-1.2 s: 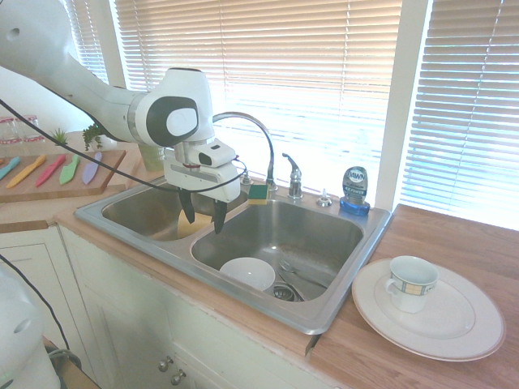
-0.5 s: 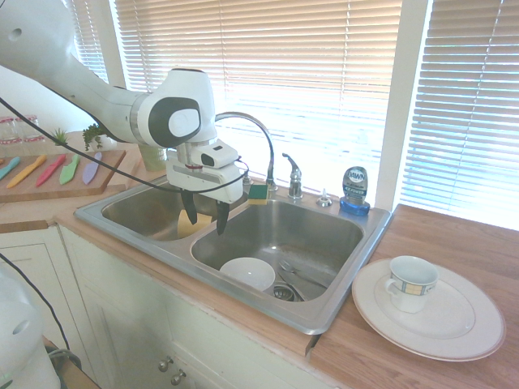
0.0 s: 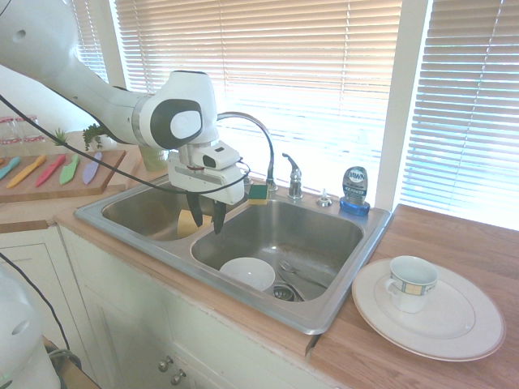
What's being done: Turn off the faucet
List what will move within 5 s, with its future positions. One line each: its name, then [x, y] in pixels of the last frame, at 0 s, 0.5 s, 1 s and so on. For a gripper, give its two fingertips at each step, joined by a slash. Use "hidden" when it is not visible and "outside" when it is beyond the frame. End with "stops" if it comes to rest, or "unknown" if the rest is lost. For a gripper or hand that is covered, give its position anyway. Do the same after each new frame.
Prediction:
robot gripper: [200, 226]/[217, 233] [206, 228]/[213, 231] [218, 222]/[220, 222] [241, 196]/[244, 197] [268, 163]/[270, 164] [286, 149]/[288, 149] [292, 154]/[294, 155] [289, 155]/[292, 156] [281, 165]/[284, 166] [277, 176]/[279, 177] [263, 193]/[266, 194]

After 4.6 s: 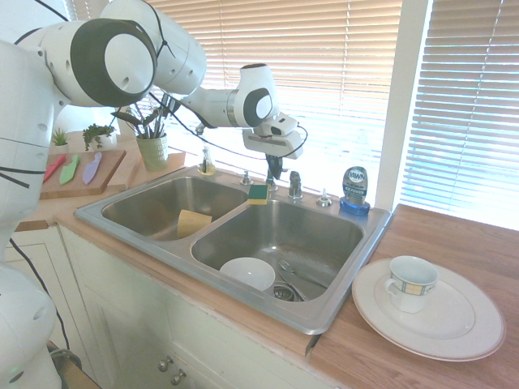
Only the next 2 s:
robot gripper: [276, 178]/[278, 179] [260, 197]/[262, 197] [240, 207]/[243, 208] [222, 207]/[225, 208] [218, 210]/[221, 211]

